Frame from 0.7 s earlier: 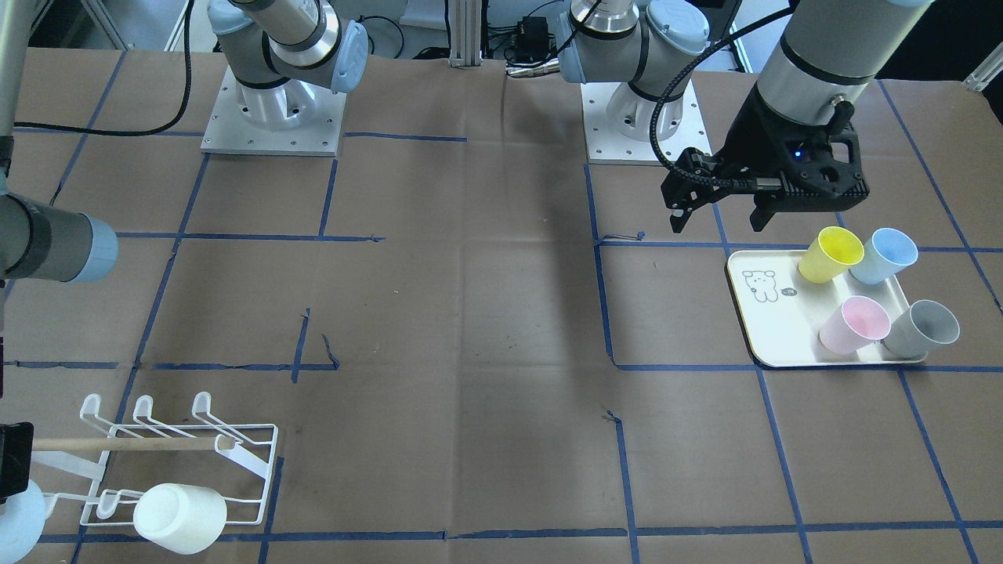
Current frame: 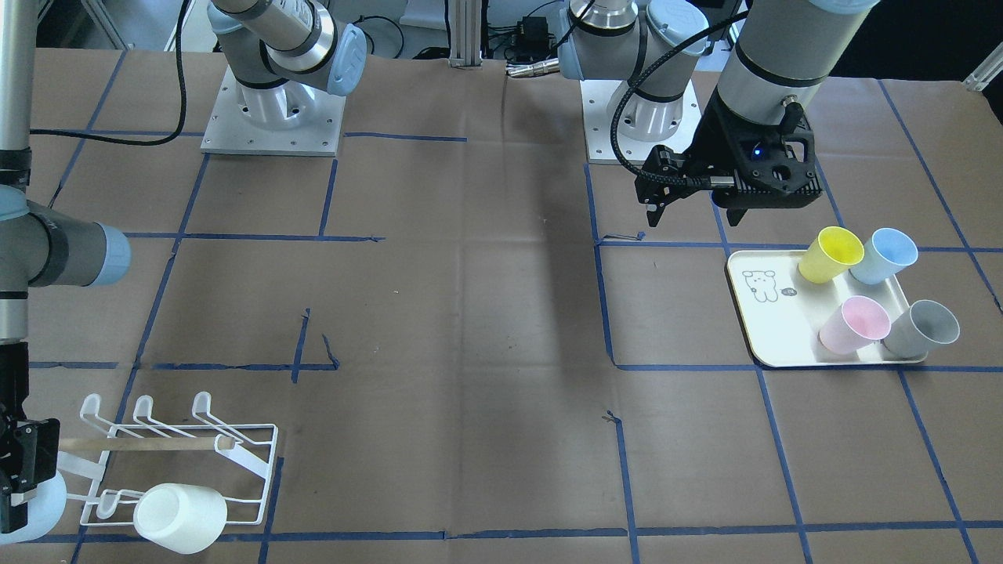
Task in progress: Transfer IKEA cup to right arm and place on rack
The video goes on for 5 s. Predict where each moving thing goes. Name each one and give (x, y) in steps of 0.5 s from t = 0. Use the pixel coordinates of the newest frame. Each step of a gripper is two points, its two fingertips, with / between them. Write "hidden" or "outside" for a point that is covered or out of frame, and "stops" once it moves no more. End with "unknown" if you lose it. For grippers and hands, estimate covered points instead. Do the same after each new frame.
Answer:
pale blue cup: (22, 511) (48, 512) (68, 513) (65, 518) stops
robot's right gripper: (11, 529)/outside (30, 520)/outside (25, 521)/outside (9, 484)/outside (40, 388)/outside (147, 268)/(69, 259) (247, 210)/(165, 203) (267, 213)/(185, 206) (295, 208)/(215, 203) stops

